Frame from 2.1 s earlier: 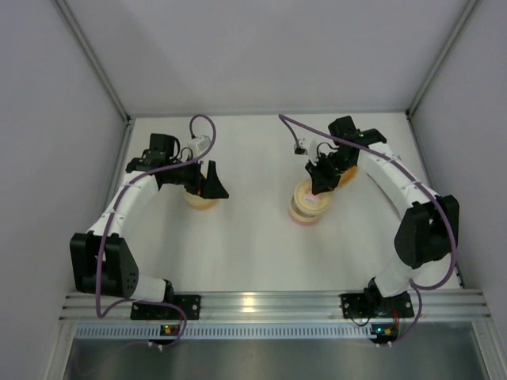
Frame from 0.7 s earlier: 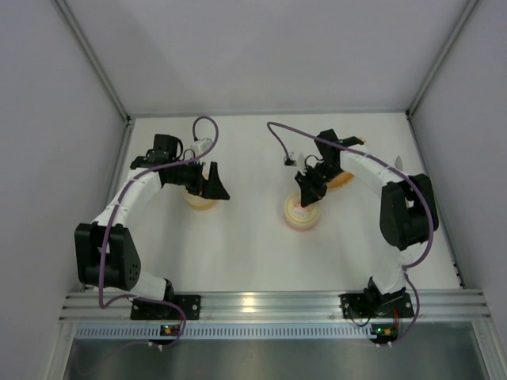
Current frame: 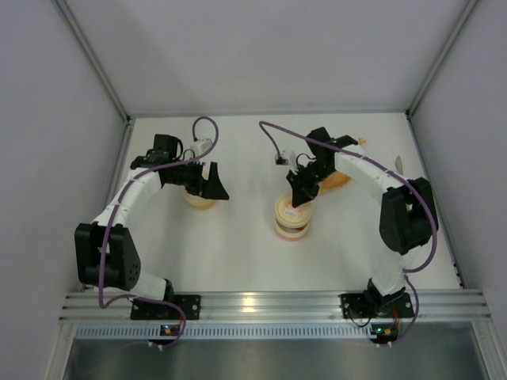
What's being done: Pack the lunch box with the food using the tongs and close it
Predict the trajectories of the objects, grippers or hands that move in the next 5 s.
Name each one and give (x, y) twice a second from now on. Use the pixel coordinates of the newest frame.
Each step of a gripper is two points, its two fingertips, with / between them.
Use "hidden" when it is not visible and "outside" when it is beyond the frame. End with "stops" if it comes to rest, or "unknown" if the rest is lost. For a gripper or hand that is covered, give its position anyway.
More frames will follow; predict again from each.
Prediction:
robot's left gripper: (214, 192)/(229, 197) (212, 190)/(224, 192) (206, 184)/(217, 184) (202, 184)/(210, 180) (203, 186)/(211, 182) (203, 187)/(211, 183) stops
robot's right gripper: (293, 206)/(293, 206) (297, 212)/(297, 212) (290, 203)/(289, 202) (288, 208)/(287, 207) (288, 208)/(288, 207) (294, 214)/(294, 214) stops

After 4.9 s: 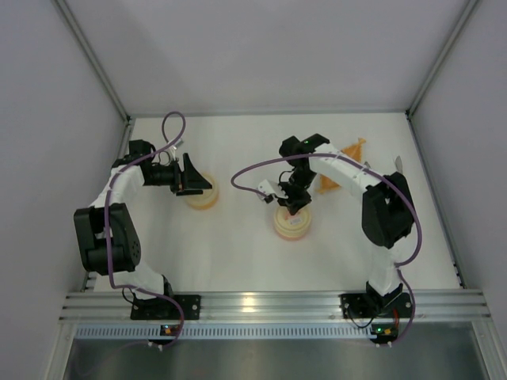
cream lid with pink handle: (292, 218) (292, 221) (291, 223) (287, 231) (275, 229) (267, 223) (267, 219) (272, 209) (272, 206) (272, 205) (277, 201)
round pink lunch container: (292, 224) (292, 225) (291, 227) (287, 235) (275, 234) (267, 228) (267, 223) (272, 213) (272, 210) (272, 209) (277, 205)
robot's left gripper: (203, 191)/(212, 186) (203, 191)/(212, 186) (203, 192)/(212, 186) (196, 184)/(208, 180) (183, 183)/(198, 179) (181, 188)/(196, 185) (177, 182)/(193, 181) (179, 185)/(194, 183) (181, 186)/(195, 184) (183, 189)/(197, 186) (184, 191)/(197, 188)
robot's right gripper: (291, 215)/(291, 214) (292, 218)/(291, 217) (291, 219)/(291, 218) (286, 228)/(286, 228) (273, 225)/(273, 225) (267, 220)/(267, 219) (265, 215)/(267, 213) (265, 210)/(272, 203) (265, 206)/(270, 201) (268, 203)/(272, 200) (271, 195)/(277, 195)

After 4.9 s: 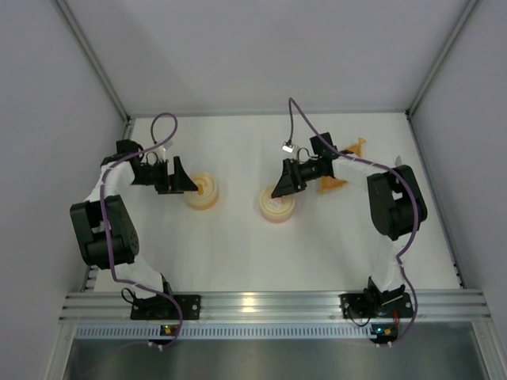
yellow lidded container with orange handle: (200, 192) (200, 192) (200, 192) (200, 192) (200, 192) (201, 192) (202, 192) (208, 194) (229, 203) (239, 209) (240, 209)
robot's left gripper: (184, 191)/(197, 188) (184, 191)/(198, 188) (185, 192)/(198, 189) (186, 193)/(199, 190) (186, 191)/(199, 187) (180, 186)/(196, 181) (179, 183)/(191, 179) (191, 191)/(199, 188) (214, 195)/(221, 195) (225, 199)/(234, 198) (204, 164)/(220, 168)
robot's right gripper: (272, 196)/(277, 195) (271, 190)/(277, 192) (279, 183)/(284, 185) (282, 186)/(282, 186) (277, 197)/(277, 197) (275, 200)/(275, 200) (270, 195)/(272, 195) (276, 172)/(277, 172) (283, 169)/(284, 170) (284, 170)/(286, 171) (302, 168)/(310, 164)

